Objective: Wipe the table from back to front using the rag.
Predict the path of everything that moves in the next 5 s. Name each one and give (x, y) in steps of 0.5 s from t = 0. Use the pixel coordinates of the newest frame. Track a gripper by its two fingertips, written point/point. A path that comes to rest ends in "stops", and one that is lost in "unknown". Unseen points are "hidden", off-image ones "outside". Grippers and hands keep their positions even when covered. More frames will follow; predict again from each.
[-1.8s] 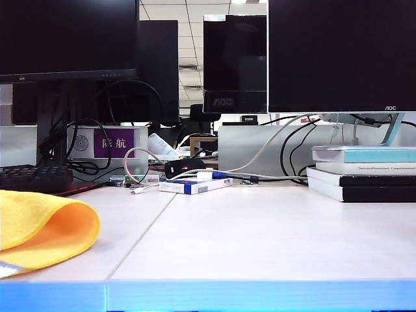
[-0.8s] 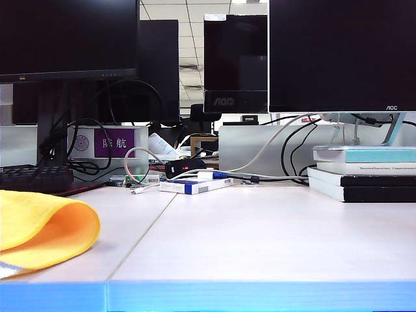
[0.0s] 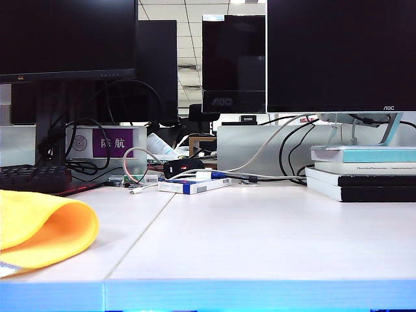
yellow rag: (43, 231) (43, 231) (43, 231) (43, 232) (44, 235) (42, 238) (53, 235) (65, 225) (69, 212) (82, 201) (104, 190)
robot's left gripper: outside outside (12, 106)/(47, 95) (1, 176)/(42, 172) (7, 211)/(47, 209) (28, 243)/(30, 243) (54, 250)/(56, 250) (80, 235)/(82, 234) (81, 220)/(83, 220) (110, 205)/(112, 205) (122, 196)/(124, 196)

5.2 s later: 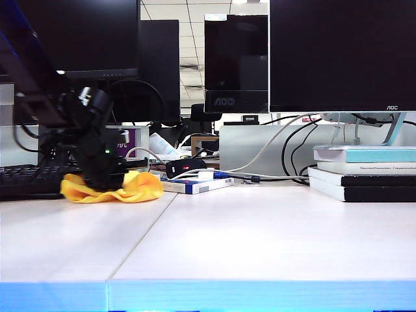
yellow rag: (112, 187) (123, 183) (127, 182) (132, 181) (130, 182) (132, 179) (134, 177) (145, 169) (159, 158) (151, 171) (148, 174)
robot's left gripper: (128, 194)/(129, 194) (140, 191)/(141, 191) (145, 189)/(146, 189) (140, 190)/(163, 189) (136, 188)/(160, 192) (146, 170)/(168, 180) (161, 161)/(181, 172) (197, 142)/(198, 142) (181, 106)/(198, 114) (168, 89)/(191, 100) (176, 50)/(177, 50)

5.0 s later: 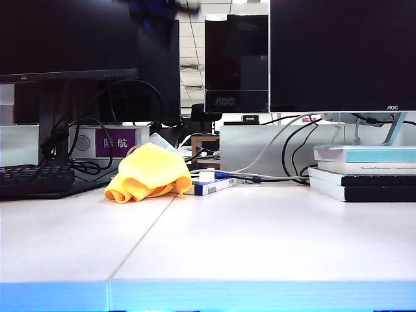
robot's left gripper: (176, 46)/(177, 46) outside outside outside outside outside outside outside stops
robot's right gripper: outside outside outside (391, 101)/(391, 101) (406, 132)/(406, 132) (406, 132)/(406, 132) (405, 132)/(405, 132) (405, 132)/(405, 132) (411, 139)/(411, 139) outside outside

